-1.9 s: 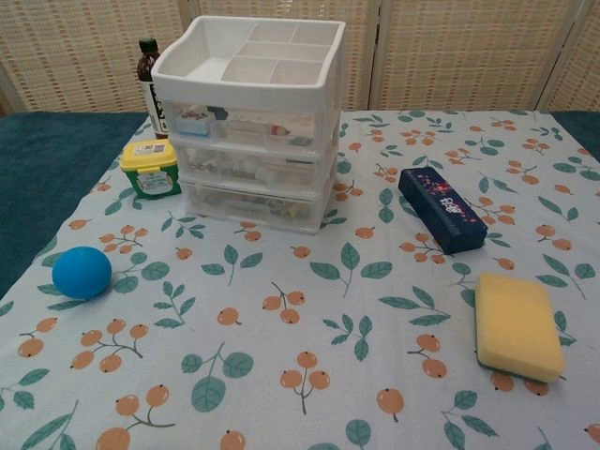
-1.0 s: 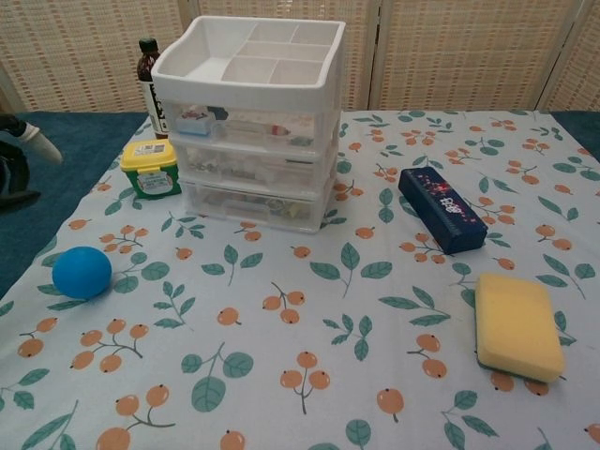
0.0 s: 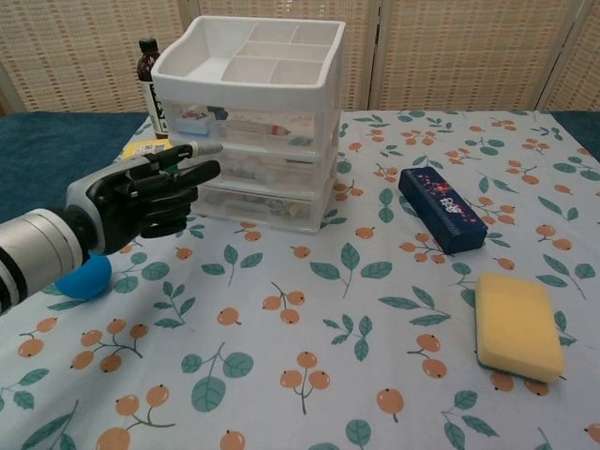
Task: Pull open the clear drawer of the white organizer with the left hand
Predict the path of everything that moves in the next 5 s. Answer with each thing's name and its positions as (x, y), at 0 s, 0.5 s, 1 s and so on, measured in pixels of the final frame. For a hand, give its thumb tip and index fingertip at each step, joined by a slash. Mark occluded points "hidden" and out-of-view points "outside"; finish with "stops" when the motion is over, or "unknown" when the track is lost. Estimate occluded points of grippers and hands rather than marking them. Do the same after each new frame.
clear plastic drawer: (248, 120) (248, 120) (249, 120) (249, 120) (249, 120) (249, 120) (249, 121) (248, 122) (246, 125) (243, 129) (240, 133)
small dark bottle: (217, 110) (217, 110) (218, 110) (218, 110) (218, 110) (218, 110) (217, 111) (215, 113) (213, 116) (211, 119) (207, 121)
left robot hand: (217, 167)/(219, 147) (241, 149)/(240, 139) (252, 140)/(251, 134) (253, 132)/(256, 134) (253, 126)/(260, 134) (253, 125)/(260, 133) (252, 124)/(262, 133) (245, 127)/(257, 136) (239, 131)/(252, 141) (233, 136)/(248, 146) (226, 143)/(242, 152)

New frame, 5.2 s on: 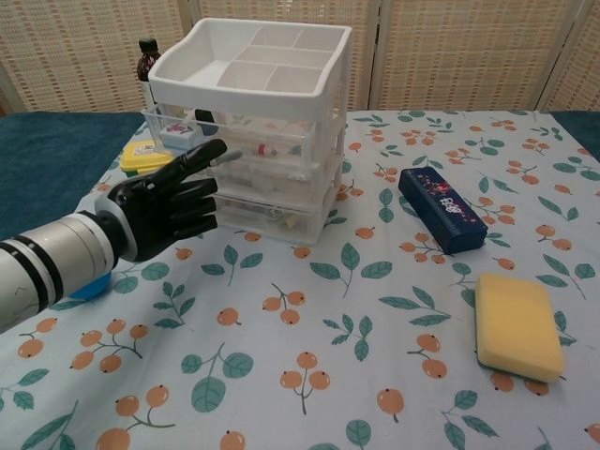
clear plastic drawer: (238, 134) (238, 134) (238, 134) (238, 134) (238, 134) (238, 134) (236, 137) (231, 143) (221, 155) (211, 167) (205, 175)
small dark bottle: (206, 122) (206, 122) (206, 122) (206, 122) (206, 122) (206, 122) (203, 125) (195, 131) (183, 143) (173, 153) (168, 161)
left robot hand: (223, 145)/(239, 154) (203, 163)/(215, 158) (148, 166)/(167, 143) (149, 138)/(174, 98) (160, 143)/(184, 106) (168, 149)/(191, 112) (169, 156)/(188, 125) (163, 163)/(177, 140) (150, 174)/(160, 156) (137, 185)/(147, 169) (126, 194)/(142, 175)

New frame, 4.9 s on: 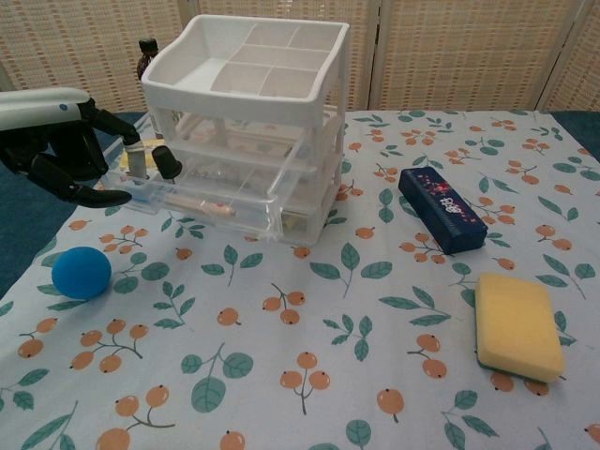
left robot hand: (127, 197)/(140, 180) (120, 171)/(144, 147) (114, 112)/(139, 89) (139, 113)/(166, 84) (147, 137)/(175, 111) (158, 150)/(179, 128) (165, 157)/(177, 137) (166, 158)/(179, 140) (166, 160)/(176, 144) stops

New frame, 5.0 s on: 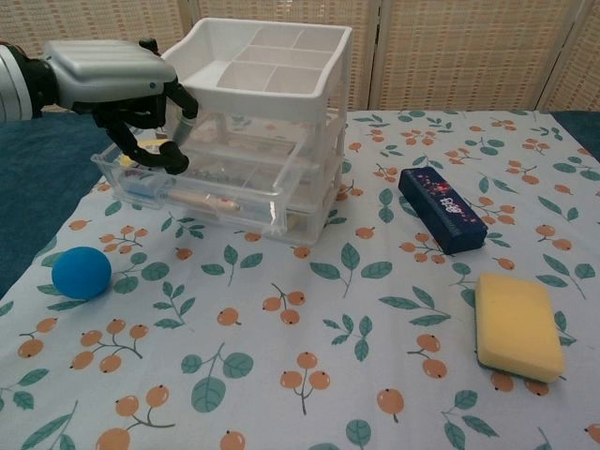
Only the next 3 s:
small dark bottle: (173, 157) (149, 133) (65, 125) hidden (29, 213) (75, 223) (94, 235)
left robot hand: (169, 160)/(176, 146) (144, 136)/(151, 122) (59, 127)/(63, 111) outside (23, 215)/(28, 201) (61, 218)/(69, 200) (44, 194)/(57, 162)

